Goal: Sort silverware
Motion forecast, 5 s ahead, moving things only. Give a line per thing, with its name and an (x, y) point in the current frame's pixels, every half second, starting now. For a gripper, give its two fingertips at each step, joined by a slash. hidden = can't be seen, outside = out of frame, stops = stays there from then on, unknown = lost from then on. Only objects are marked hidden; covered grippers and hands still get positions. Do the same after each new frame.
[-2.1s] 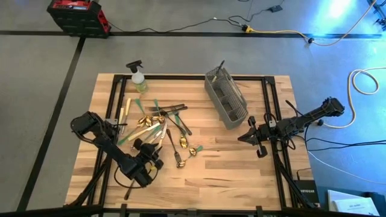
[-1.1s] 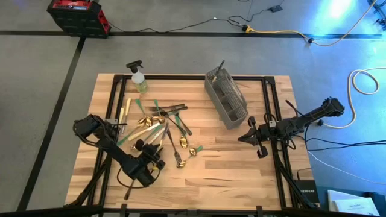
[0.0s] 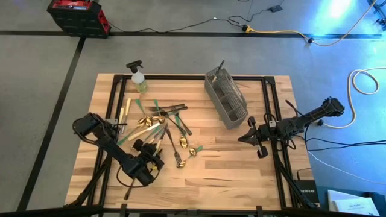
cream-handled knife: (161, 139) (164, 140) (163, 138) (162, 128) (162, 114) (163, 100) (175, 99) (190, 102) (206, 104) (210, 106) (212, 110)
robot's left gripper: (158, 144)/(162, 149) (158, 145)/(161, 148) (158, 145)/(159, 146) (159, 133)/(161, 135) (159, 107)/(161, 108) (161, 104)/(163, 105) (165, 106)/(167, 107) (187, 108)/(188, 110) (201, 111)/(201, 113) (205, 107)/(206, 108) (208, 115)/(208, 117)
robot's right gripper: (238, 140)/(238, 140) (238, 140)/(238, 140) (238, 140)/(238, 140) (238, 140)/(238, 140) (238, 140)/(238, 140) (238, 141)/(238, 141) (238, 141)/(238, 141) (238, 141)/(238, 141) (240, 130)/(240, 130) (236, 129)/(236, 129) (218, 122)/(218, 122)

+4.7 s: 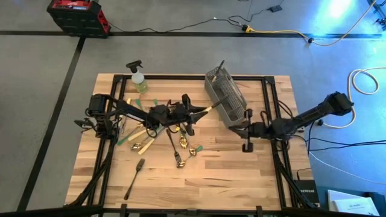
cream-handled knife: (212, 107) (212, 111) (213, 115) (213, 115) (212, 115) (212, 115) (211, 115) (211, 115) (212, 115) (212, 100) (215, 80)
robot's left gripper: (207, 110)/(208, 112) (208, 116)/(208, 118) (208, 117)/(208, 119) (208, 117)/(208, 119) (208, 117)/(208, 119) (209, 118)/(209, 120) (209, 118)/(209, 120) (209, 118)/(209, 120) (209, 118)/(209, 120) (208, 104)/(209, 106) (220, 80)/(221, 82)
robot's right gripper: (228, 127)/(228, 127) (210, 121)/(210, 121) (207, 124)/(207, 124) (210, 118)/(210, 118) (210, 116)/(210, 116) (210, 117)/(210, 117) (210, 117)/(210, 117) (208, 121)/(208, 121) (205, 131)/(205, 131) (216, 142)/(216, 142) (220, 150)/(220, 150)

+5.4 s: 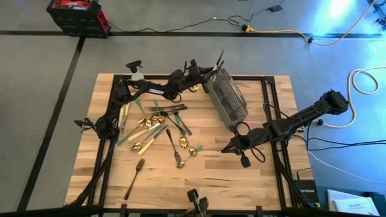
cream-handled knife: (218, 63) (218, 63) (219, 69) (183, 93) (167, 100) (168, 100) (169, 100) (170, 100) (170, 100) (181, 93) (210, 71)
robot's left gripper: (215, 68)/(216, 70) (216, 67)/(217, 69) (215, 65)/(217, 67) (216, 68)/(218, 71) (201, 99)/(201, 101) (176, 93)/(177, 94) (166, 96)/(167, 102) (163, 96)/(163, 101) (163, 102)/(163, 102) (175, 96)/(175, 97) (205, 74)/(205, 75)

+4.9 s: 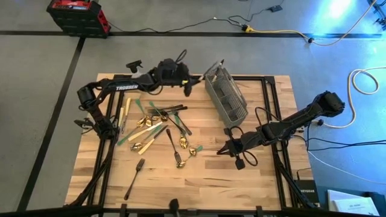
cream-handled knife: (206, 73) (222, 65) (222, 60) (220, 66) (218, 70) stops
cream-handled knife: (153, 139) (153, 139) (153, 139) (153, 139) (153, 139) (153, 139) (153, 139) (153, 139) (154, 139) (158, 141) (174, 122)
dark metal fork: (174, 146) (174, 146) (174, 146) (174, 146) (174, 146) (174, 146) (174, 146) (174, 146) (174, 146) (180, 154) (182, 159)
robot's left gripper: (200, 80)/(200, 81) (224, 69)/(224, 70) (220, 64)/(221, 65) (217, 65)/(220, 68) (223, 67)/(225, 72) (193, 82)/(192, 89) (164, 131)/(165, 136) (151, 141)/(153, 146) (150, 140)/(152, 145) (153, 144)/(153, 145) (172, 127)/(173, 128)

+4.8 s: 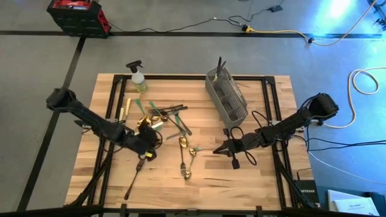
cream-handled knife: (165, 139) (188, 96) (209, 75) (220, 61) (218, 60) (218, 61) (218, 62) (219, 66) (219, 70) stops
robot's left gripper: (162, 140)/(162, 141) (186, 100)/(186, 101) (212, 71)/(213, 72) (217, 66)/(218, 67) (216, 65)/(217, 66) (216, 65)/(217, 66) (215, 64)/(216, 65) (213, 63)/(217, 67) (214, 63)/(219, 68) (221, 75)/(223, 84) (182, 141)/(180, 150)

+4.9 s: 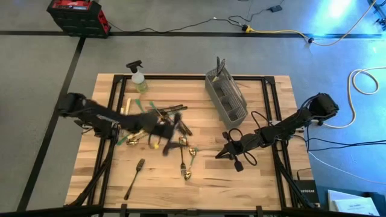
cream-handled knife: (145, 130) (145, 130) (145, 130) (145, 130) (146, 131) (148, 134) (151, 136) (157, 137) (162, 137) stops
green-handled gold spoon: (144, 136) (144, 136) (144, 136) (144, 136) (144, 136) (147, 142) (150, 150) (151, 151) stops
robot's left gripper: (192, 136)/(189, 146) (160, 141)/(161, 148) (142, 129)/(146, 135) (137, 128)/(140, 133) (138, 130)/(139, 135) (139, 133)/(140, 134) (159, 130)/(159, 130) (157, 132)/(158, 135) (156, 135)/(160, 142) (156, 139)/(158, 143) (156, 141)/(157, 142)

